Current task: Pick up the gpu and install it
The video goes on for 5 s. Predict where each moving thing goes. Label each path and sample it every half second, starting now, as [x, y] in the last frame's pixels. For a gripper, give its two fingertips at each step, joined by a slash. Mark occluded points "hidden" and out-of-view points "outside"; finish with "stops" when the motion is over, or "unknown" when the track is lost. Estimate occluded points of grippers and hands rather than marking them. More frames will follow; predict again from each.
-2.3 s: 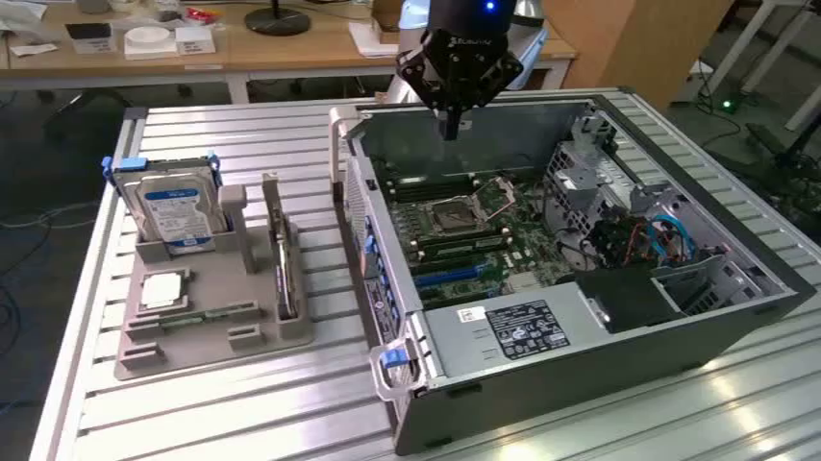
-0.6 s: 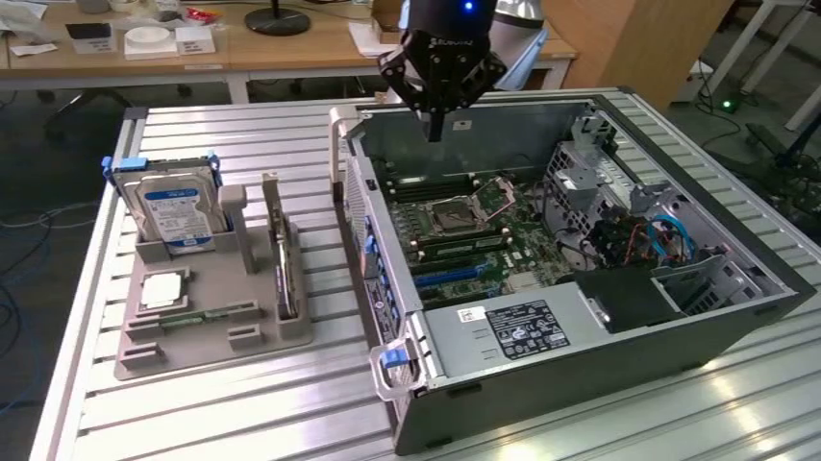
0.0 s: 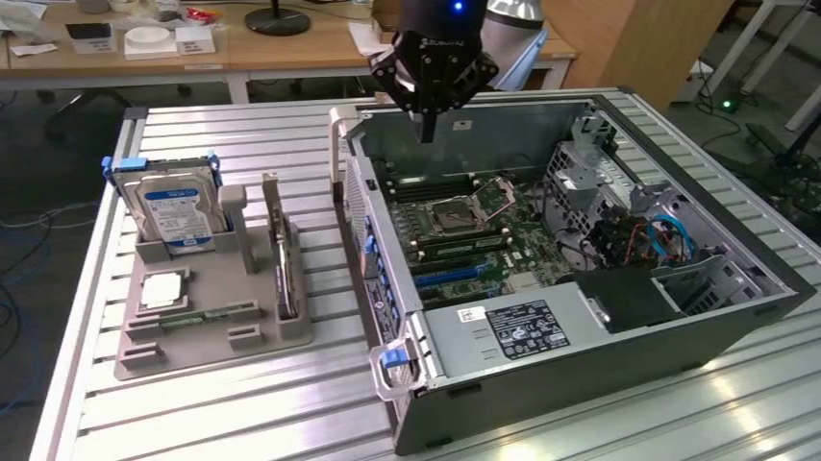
gripper: [423, 139]/[423, 139] [418, 139]/[417, 139] [413, 140]/[412, 140] [407, 141]/[407, 141] [402, 141]/[402, 141] [397, 142]/[397, 142] [393, 143]/[393, 143] [389, 144]/[389, 144] [384, 144]/[384, 144] [380, 145]/[379, 145] [376, 146]/[376, 146]

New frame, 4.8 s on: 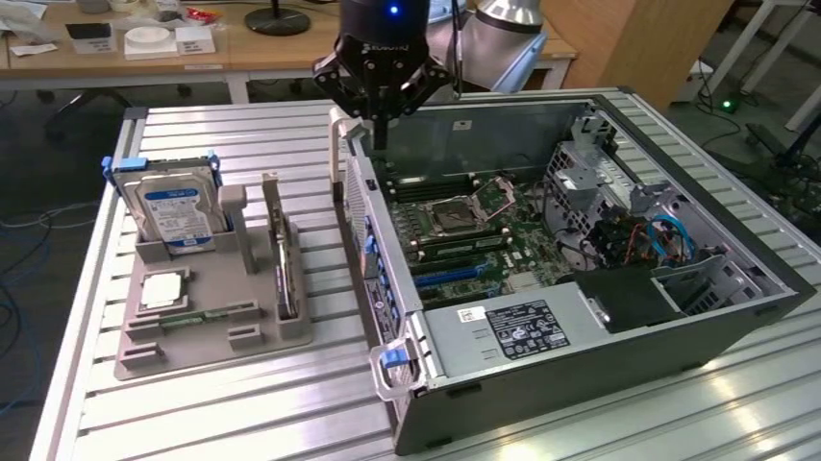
gripper: [377, 145]/[377, 145] [374, 146]/[373, 146] [370, 147]/[370, 147] [367, 148]/[367, 148] [363, 149]/[363, 149] [359, 150]/[359, 150] [355, 151]/[355, 151] [351, 153]/[351, 153] [347, 154]/[346, 154] [342, 155]/[342, 155] [338, 156]/[337, 156]

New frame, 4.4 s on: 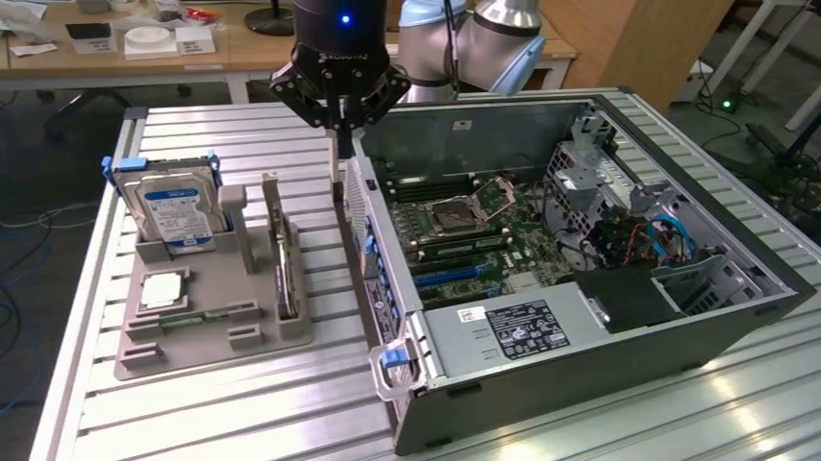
gripper: [343, 155]/[343, 155] [339, 156]/[338, 156] [334, 157]/[334, 157] [330, 158]/[329, 158] [325, 159]/[325, 159] [321, 161]/[321, 161] [316, 162]/[316, 162] [311, 163]/[311, 163] [306, 164]/[306, 164] [300, 165]/[300, 165] [293, 167]/[293, 167]

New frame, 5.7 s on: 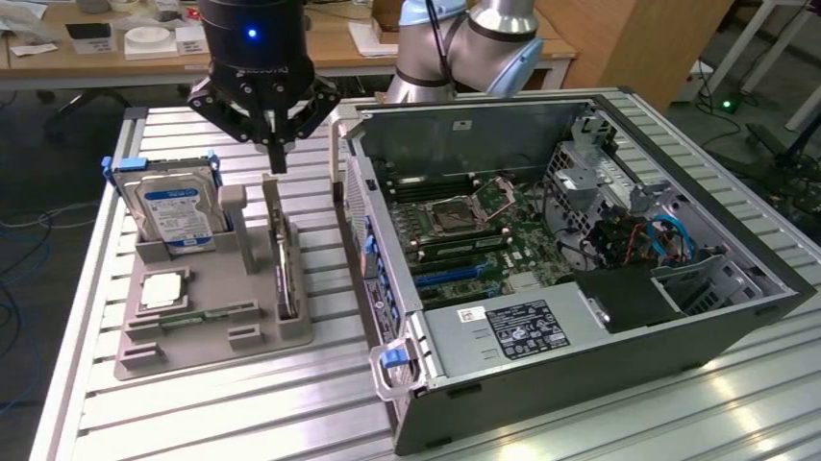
gripper: [280, 169]/[280, 169] [271, 171]/[271, 171] [261, 172]/[261, 172] [259, 173]/[258, 173] [258, 173]/[258, 173] [258, 173]/[258, 173] [262, 173]/[255, 173] [272, 172]/[244, 174] [281, 170]/[235, 173] [288, 167]/[226, 172] [288, 169]/[226, 174]

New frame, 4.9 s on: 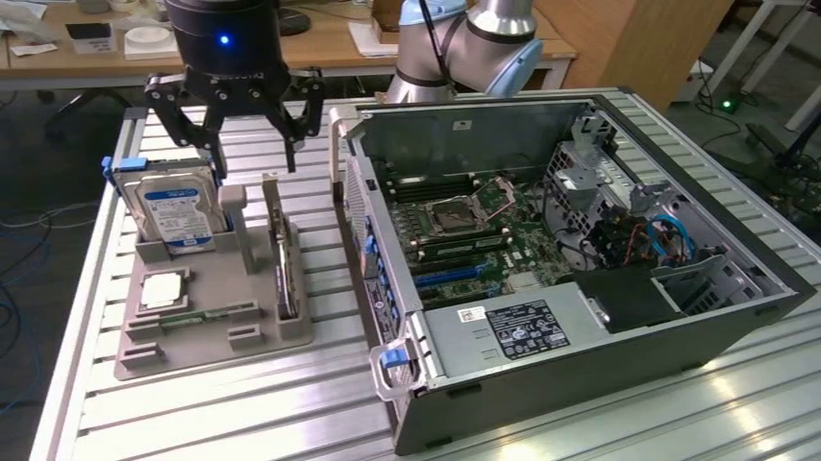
gripper: [288, 168]/[226, 173] [289, 174]/[227, 180] [289, 178]/[227, 186] [290, 183]/[229, 191] [290, 189]/[230, 197] [291, 195]/[232, 204] [292, 201]/[233, 209] [292, 205]/[234, 214] [293, 210]/[236, 219] [294, 215]/[237, 224] [296, 218]/[240, 227]

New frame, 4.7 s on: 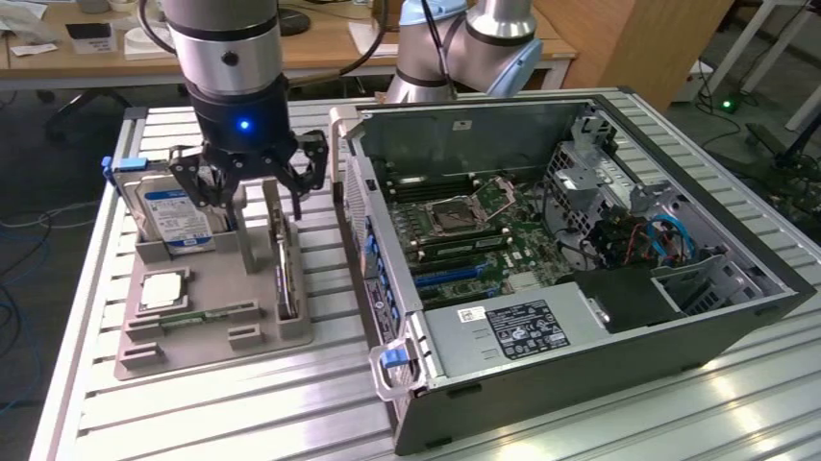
gripper: [294, 217]/[238, 226] [298, 219]/[242, 228] [300, 224]/[245, 233] [301, 229]/[246, 238] [302, 232]/[247, 241] [302, 234]/[248, 243] [303, 238]/[249, 247] [303, 240]/[249, 249] stops

